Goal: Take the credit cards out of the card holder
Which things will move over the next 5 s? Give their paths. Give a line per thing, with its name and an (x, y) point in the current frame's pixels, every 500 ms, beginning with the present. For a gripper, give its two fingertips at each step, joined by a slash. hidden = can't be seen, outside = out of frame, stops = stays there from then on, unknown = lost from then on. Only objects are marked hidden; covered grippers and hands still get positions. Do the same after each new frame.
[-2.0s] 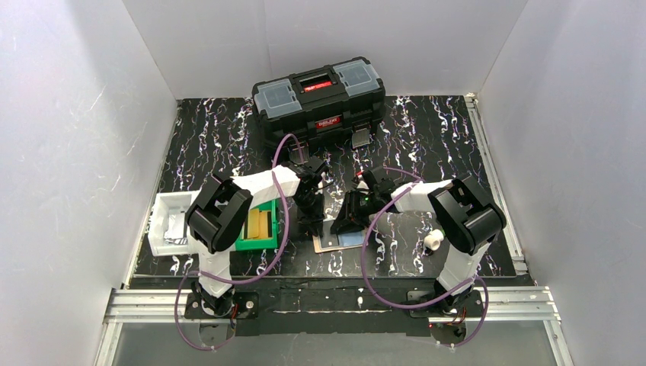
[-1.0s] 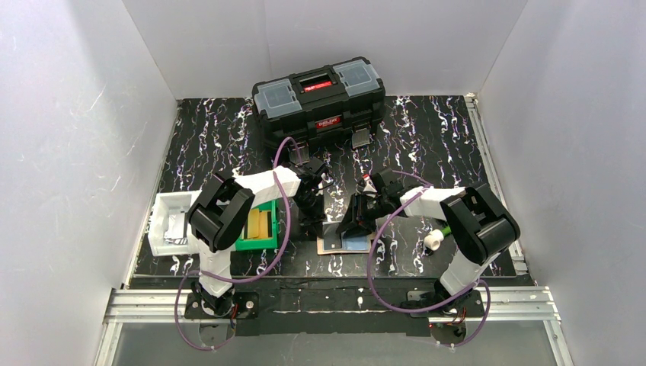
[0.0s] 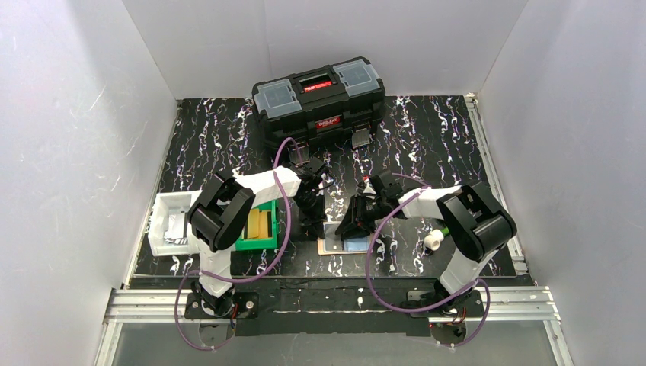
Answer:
black credit card: (334, 238) (334, 238) (334, 238) (333, 238) (332, 238) (334, 238) (335, 237) (338, 237) (345, 237) (350, 238) (353, 234)
right gripper: (337, 234)/(342, 238) (337, 233)/(342, 238) (337, 234)/(342, 239) (337, 236)/(342, 241) (336, 237)/(341, 241) (338, 236)/(342, 240) (339, 234)/(343, 238) (342, 233)/(345, 237) (350, 233)/(353, 237) (357, 233)/(360, 237) (360, 229)/(363, 233)

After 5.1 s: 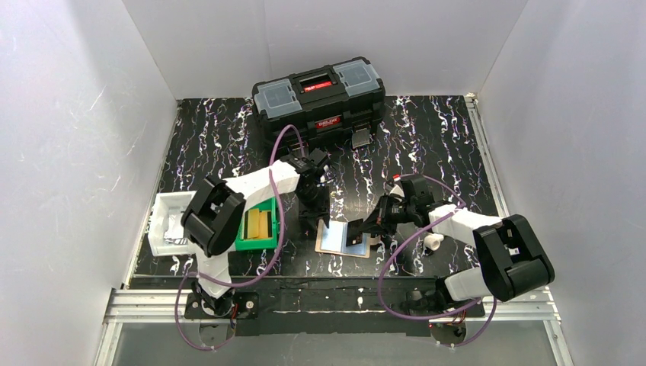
black credit card: (354, 233) (348, 218) (342, 208) (338, 204) (304, 199) hidden hidden (217, 223) (217, 223) hidden hidden
left gripper: (315, 228)/(328, 225) (323, 220)/(334, 211) (330, 212)/(339, 202) (335, 206)/(341, 201) (302, 200)/(307, 196) (248, 204)/(253, 201) (220, 210)/(229, 207) (216, 209)/(231, 207) (238, 204)/(260, 202) (265, 213)/(287, 209) (292, 232)/(310, 225)
right gripper: (360, 227)/(363, 232) (354, 214)/(357, 218) (348, 203)/(351, 208) (343, 197)/(348, 204) (343, 193)/(356, 207) (347, 196)/(365, 210) (351, 203)/(370, 215) (353, 209)/(374, 219) (348, 218)/(372, 226) (350, 225)/(375, 232) (357, 231)/(381, 236)

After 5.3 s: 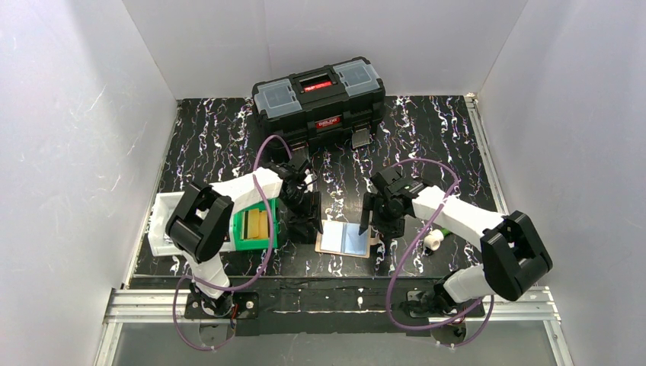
tan card holder with blue sleeves: (343, 239) (344, 238) (345, 235) (344, 232) (338, 232) (332, 232) (332, 232) (332, 232) (335, 230) (339, 228) (343, 227)
left gripper: (306, 242)/(321, 233) (308, 241)/(322, 236) (312, 235)/(321, 232) (317, 230)/(324, 226) (319, 228)/(326, 226) (324, 231)/(331, 231) (306, 240)/(323, 235) (302, 244)/(324, 236) (306, 239)/(328, 232) (310, 232)/(330, 226) (322, 233)/(344, 228)
right gripper: (360, 234)/(384, 239) (367, 238)/(380, 239) (371, 238)/(379, 239) (367, 234)/(375, 236) (363, 231)/(370, 232) stops

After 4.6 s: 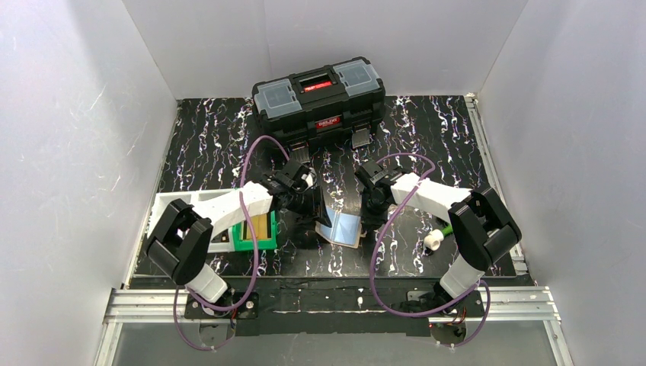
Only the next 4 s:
left gripper: (311, 232)/(330, 225) (323, 233)/(345, 228) (327, 232)/(353, 222) (329, 229)/(358, 222) (329, 228)/(359, 222) (333, 228)/(355, 223) (344, 227)/(350, 226) (342, 227)/(348, 228) (328, 215)/(336, 216)
right gripper: (362, 231)/(368, 232) (361, 230)/(368, 231) (360, 228)/(367, 229) (361, 227)/(368, 228) (361, 226)/(369, 227) (361, 226)/(369, 229) (365, 228)/(371, 230) (353, 222)/(360, 224) (348, 220)/(356, 223)

